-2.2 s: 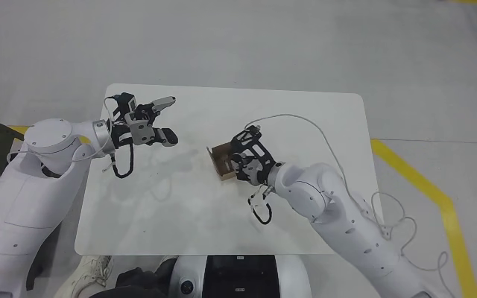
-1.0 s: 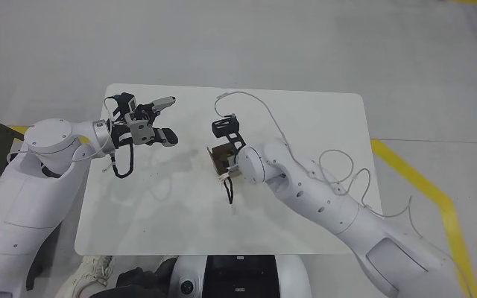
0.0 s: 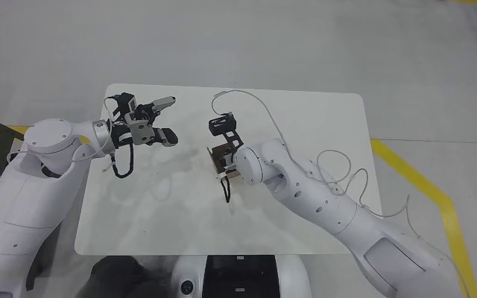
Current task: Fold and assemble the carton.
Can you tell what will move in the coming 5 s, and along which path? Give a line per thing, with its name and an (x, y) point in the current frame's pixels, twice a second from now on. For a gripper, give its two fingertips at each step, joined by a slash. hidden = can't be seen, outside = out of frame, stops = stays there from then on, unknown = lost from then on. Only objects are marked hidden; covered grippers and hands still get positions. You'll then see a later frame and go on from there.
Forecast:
robot's left gripper: (176, 139)/(173, 98) (176, 139)/(173, 98) (176, 139)/(173, 98) (176, 139)/(173, 98) (176, 139)/(173, 98) (176, 139)/(173, 98) (176, 139)/(173, 98) (176, 139)/(173, 98) (176, 139)/(173, 98) (176, 147)/(182, 112) (184, 157)/(201, 132)

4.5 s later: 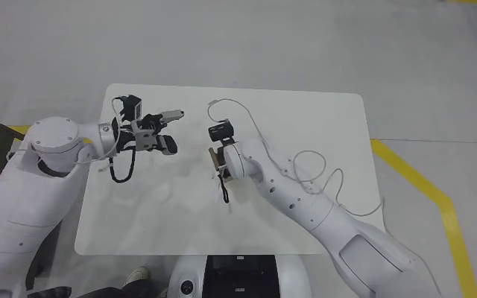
brown cardboard carton: (227, 163) (228, 159) (228, 157) (227, 156) (226, 157) (225, 157) (224, 156) (223, 154) (223, 153) (223, 150) (221, 149)
robot's left gripper: (176, 147)/(182, 112) (184, 157)/(201, 132) (190, 163)/(211, 141) (191, 159)/(209, 136) (189, 162)/(210, 140) (191, 158)/(207, 133) (189, 157)/(207, 132) (189, 145)/(198, 115) (191, 144)/(200, 115) (192, 152)/(206, 126) (193, 151)/(209, 128)
robot's right gripper: (231, 165)/(231, 165) (229, 163)/(230, 163) (230, 161)/(230, 161) (228, 160)/(229, 160) (228, 157)/(228, 157) (226, 161)/(226, 161) (225, 159)/(226, 159) (223, 158)/(223, 158) (223, 158)/(223, 158) (223, 154)/(223, 154) (224, 153)/(225, 153)

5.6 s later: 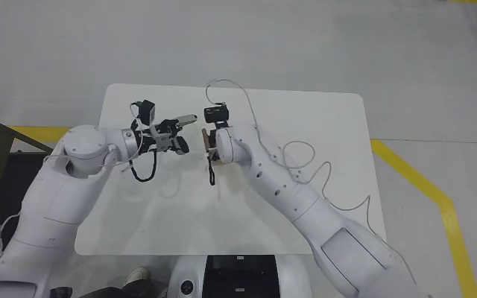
brown cardboard carton: (218, 147) (214, 145) (210, 143) (204, 143) (202, 143) (202, 143) (202, 144) (203, 147) (206, 150) (203, 145) (193, 135)
robot's left gripper: (187, 147)/(195, 116) (183, 148)/(186, 111) (188, 159)/(192, 116) (194, 167)/(193, 119) (193, 165)/(189, 114) (193, 163)/(190, 123) (189, 163)/(186, 122) (188, 164)/(185, 123) (193, 169)/(191, 127) (188, 162)/(185, 124) (182, 158)/(178, 121)
robot's right gripper: (221, 149)/(222, 149) (209, 150)/(210, 150) (202, 140)/(202, 140) (191, 138)/(191, 138) (187, 137)/(187, 137) (182, 138)/(183, 138) (178, 140)/(184, 140) (176, 143)/(188, 141) (175, 145)/(175, 145) (183, 141)/(184, 141) (208, 132)/(208, 132)

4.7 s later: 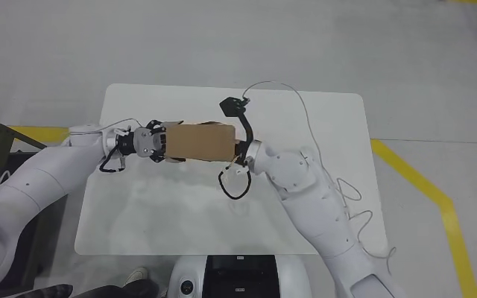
brown cardboard carton: (200, 142) (189, 130) (179, 119) (180, 116) (183, 115) (187, 115) (184, 117) (180, 119) (178, 119) (179, 119) (184, 121)
robot's left gripper: (185, 160)/(182, 122) (179, 153)/(172, 117) (167, 140)/(155, 105) (177, 145)/(168, 110) (174, 149)/(159, 102) (159, 143)/(135, 95) (156, 133)/(128, 86) (157, 132)/(128, 85) (159, 129)/(131, 83) (166, 131)/(140, 83) (148, 128)/(117, 84)
robot's right gripper: (190, 139)/(190, 139) (210, 130)/(225, 130) (194, 136)/(219, 132) (183, 129)/(205, 124) (197, 115)/(197, 115) (202, 111)/(203, 111) (194, 116)/(195, 116) (194, 114)/(194, 114) (192, 115)/(192, 115) (191, 115)/(192, 115) (198, 114)/(199, 114)

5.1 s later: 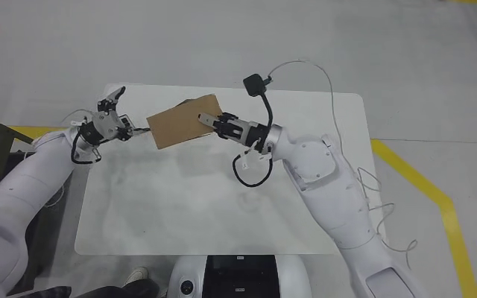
brown cardboard carton: (185, 121) (192, 124) (192, 124) (195, 127) (208, 165) (210, 169) (215, 156) (218, 159) stops
robot's left gripper: (151, 132)/(122, 86) (155, 141)/(131, 93) stops
robot's right gripper: (198, 116)/(199, 116) (202, 119)/(203, 119) (202, 119)/(203, 119) (206, 122)/(206, 122) (214, 162)/(214, 162) (214, 168)/(214, 168) (220, 159)/(220, 158) (222, 177)/(222, 176) (224, 184)/(209, 145) (220, 181)/(224, 131) (223, 189)/(253, 151)

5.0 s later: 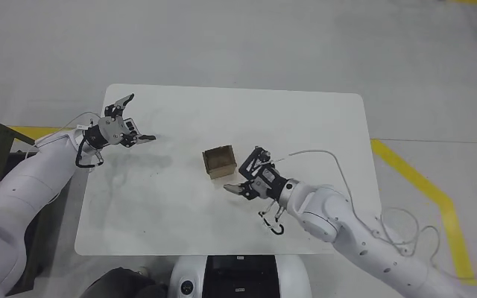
brown cardboard carton: (220, 162) (220, 162) (222, 159) (223, 158) (223, 159) (226, 158) (229, 157) (234, 156) (236, 157) (232, 158) (225, 147)
robot's right gripper: (223, 189)/(253, 151) (207, 185)/(241, 155) (201, 178)/(238, 151) (211, 174)/(249, 149) (219, 178)/(255, 151) (206, 176)/(244, 149) (209, 171)/(247, 147) (233, 167)/(273, 146) (225, 178)/(262, 151) (240, 160)/(245, 157) (241, 151)/(241, 150)

